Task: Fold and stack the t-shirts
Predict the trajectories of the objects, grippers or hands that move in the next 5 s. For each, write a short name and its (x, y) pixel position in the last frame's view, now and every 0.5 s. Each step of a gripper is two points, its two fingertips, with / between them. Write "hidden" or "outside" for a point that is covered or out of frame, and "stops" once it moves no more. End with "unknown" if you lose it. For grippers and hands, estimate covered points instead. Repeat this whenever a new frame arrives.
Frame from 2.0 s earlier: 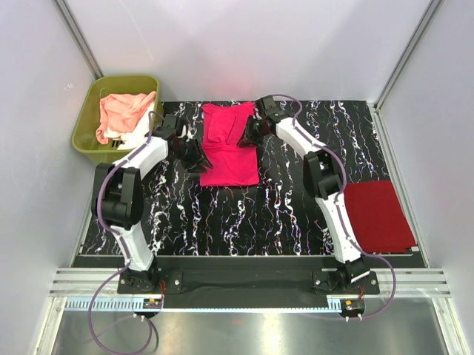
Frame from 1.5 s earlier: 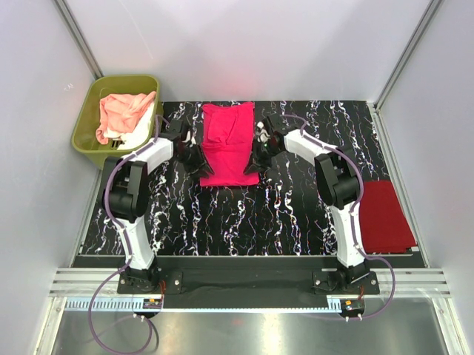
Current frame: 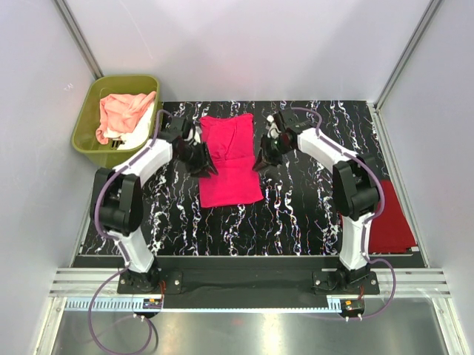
bright pink t-shirt: (230, 162) (230, 161) (232, 160) (232, 160) (232, 160) (232, 160) (232, 160) (231, 160) (230, 160) (229, 161) (236, 179)
robot's left gripper: (210, 177)/(217, 174) (210, 173)/(215, 171) (207, 172)/(218, 168) (190, 189)/(206, 182) (203, 215)/(213, 203) (207, 212)/(211, 204) (208, 205)/(209, 203) (207, 203)/(207, 203) (206, 204)/(206, 204) (205, 207)/(205, 207) (209, 222)/(209, 222)
robot's right gripper: (254, 170)/(256, 170) (247, 165)/(248, 166) (260, 166)/(262, 167) (263, 173)/(275, 178) (267, 191)/(278, 197) (267, 195)/(279, 201) (261, 193)/(272, 200) (260, 192)/(268, 200) (256, 192)/(262, 200) (260, 196)/(260, 196) (262, 220)/(262, 220)

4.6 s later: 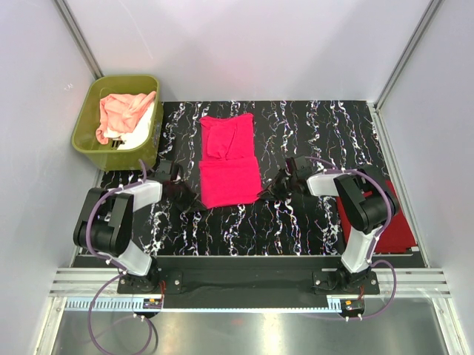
bright pink t-shirt: (229, 161) (237, 182) (242, 189) (243, 179) (242, 173) (243, 166) (243, 159) (245, 153) (248, 150) stops
robot's left gripper: (206, 208)/(206, 208) (210, 228)/(210, 228) (212, 229)/(212, 229) (218, 195)/(218, 195) (218, 168)/(218, 168) (218, 151)/(218, 151) (224, 132)/(224, 132) (229, 128)/(229, 128) (221, 114)/(229, 109) (232, 155)/(240, 153) (224, 163)/(232, 161)
robot's right gripper: (259, 197)/(259, 197) (264, 227)/(264, 227) (270, 233)/(270, 233) (269, 203)/(269, 203) (269, 181)/(269, 181) (268, 162)/(268, 162) (270, 151)/(270, 151) (271, 144)/(271, 144) (275, 125)/(281, 132) (274, 118)/(280, 125) (271, 128)/(276, 133)

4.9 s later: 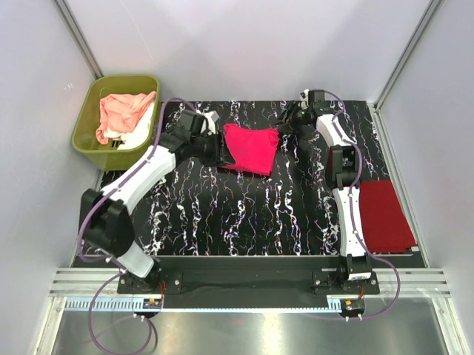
bright pink t-shirt: (249, 150) (246, 152) (247, 172) (249, 192) (249, 192) (249, 192) (249, 192) (250, 192) (252, 192) (253, 192) (256, 192)
robot's left gripper: (226, 164)/(235, 162) (221, 161)/(230, 159) (222, 158)/(230, 156) (251, 173)/(261, 175) (263, 187)/(275, 195) (267, 186)/(278, 194) (273, 191)/(274, 192) (277, 189)/(277, 189) (279, 183)/(279, 183) (280, 184)/(280, 184) (288, 184)/(288, 184)
robot's right gripper: (272, 125)/(277, 131) (274, 140)/(274, 140) (271, 194)/(271, 194) (279, 189)/(289, 196) (288, 205)/(291, 209) (285, 198)/(288, 203) (284, 196)/(286, 199) (285, 194)/(288, 200) (285, 198)/(285, 198) (277, 195)/(277, 195) (278, 195)/(278, 195)

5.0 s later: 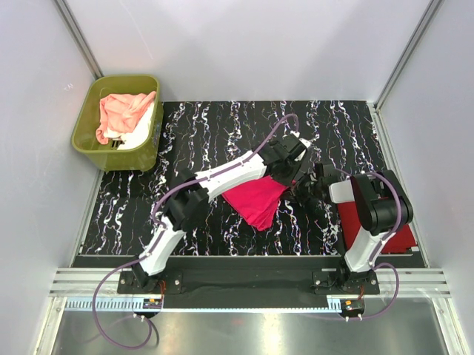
robot's left gripper: (288, 184)/(288, 184) (282, 181)/(292, 185) (247, 160)/(250, 160) (238, 186)/(240, 186) (244, 188)/(256, 192) (259, 195)/(270, 203) (262, 192)/(274, 203) (269, 185)/(280, 196) (270, 189)/(277, 195) (272, 189)/(272, 189) (265, 177)/(265, 177)
robot's right gripper: (278, 195)/(278, 195) (286, 196)/(286, 196) (285, 191)/(288, 193) (257, 199)/(257, 199) (269, 205)/(273, 208) (284, 216)/(284, 216) (277, 199)/(277, 199) (292, 196)/(293, 196) (297, 203)/(298, 204) (293, 202)/(293, 202) (279, 190)/(279, 190)

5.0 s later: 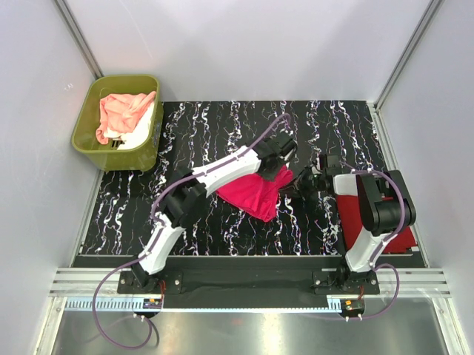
robot's left gripper: (265, 177)/(265, 177) (267, 172)/(267, 172) (271, 174)/(271, 174) (274, 175)/(274, 175) (279, 178)/(279, 178) (276, 181)/(277, 182) (269, 179)/(281, 182) (237, 180)/(242, 180) (236, 187)/(241, 188) (234, 187)/(238, 187) (231, 189)/(235, 189)
robot's right gripper: (279, 190)/(279, 190) (269, 187)/(269, 187) (270, 187)/(270, 187) (269, 187)/(269, 187) (270, 187)/(270, 187) (274, 188)/(274, 188) (295, 182)/(296, 183) (268, 208)/(274, 212) (265, 211)/(270, 214) stops

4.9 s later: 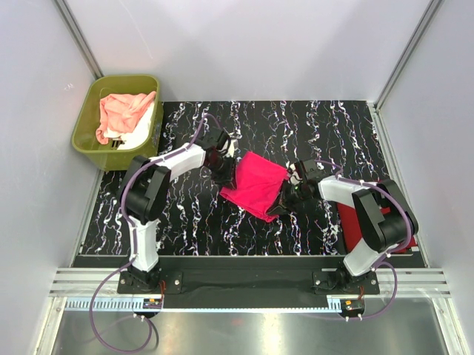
bright pink t-shirt: (255, 186) (256, 189) (258, 191) (258, 191) (258, 191) (258, 191) (263, 189) stops
robot's left gripper: (232, 188)/(236, 188) (230, 191)/(234, 191) (227, 190)/(232, 190) (227, 208)/(229, 208) (235, 197)/(238, 197) (267, 218)/(270, 218) (270, 231)/(273, 231) (261, 205)/(267, 208) (231, 191)/(239, 192) (227, 198)/(234, 198) (234, 201)/(234, 201)
robot's right gripper: (267, 213)/(267, 213) (268, 221)/(268, 221) (271, 219)/(274, 221) (280, 186)/(281, 187) (288, 193)/(289, 193) (291, 186)/(291, 187) (294, 178)/(295, 179) (308, 166)/(313, 168) (301, 180)/(321, 189) (293, 190)/(302, 196) (290, 173)/(293, 175)

